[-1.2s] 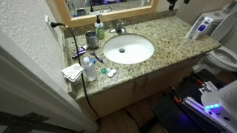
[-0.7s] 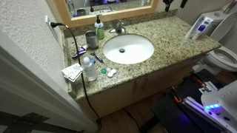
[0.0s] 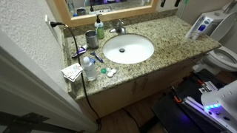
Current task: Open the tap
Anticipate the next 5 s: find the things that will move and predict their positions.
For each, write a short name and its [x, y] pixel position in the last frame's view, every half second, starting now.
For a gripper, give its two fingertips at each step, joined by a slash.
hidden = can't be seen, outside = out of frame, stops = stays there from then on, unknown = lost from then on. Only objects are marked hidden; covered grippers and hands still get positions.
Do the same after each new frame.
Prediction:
black robot gripper: [162, 7]/[176, 7] [149, 9]/[161, 7] outside [128, 21]/[139, 19] [121, 23]/[132, 21] [121, 26]/[131, 24] [121, 25]/[128, 24] [120, 25]/[125, 25] outside outside outside

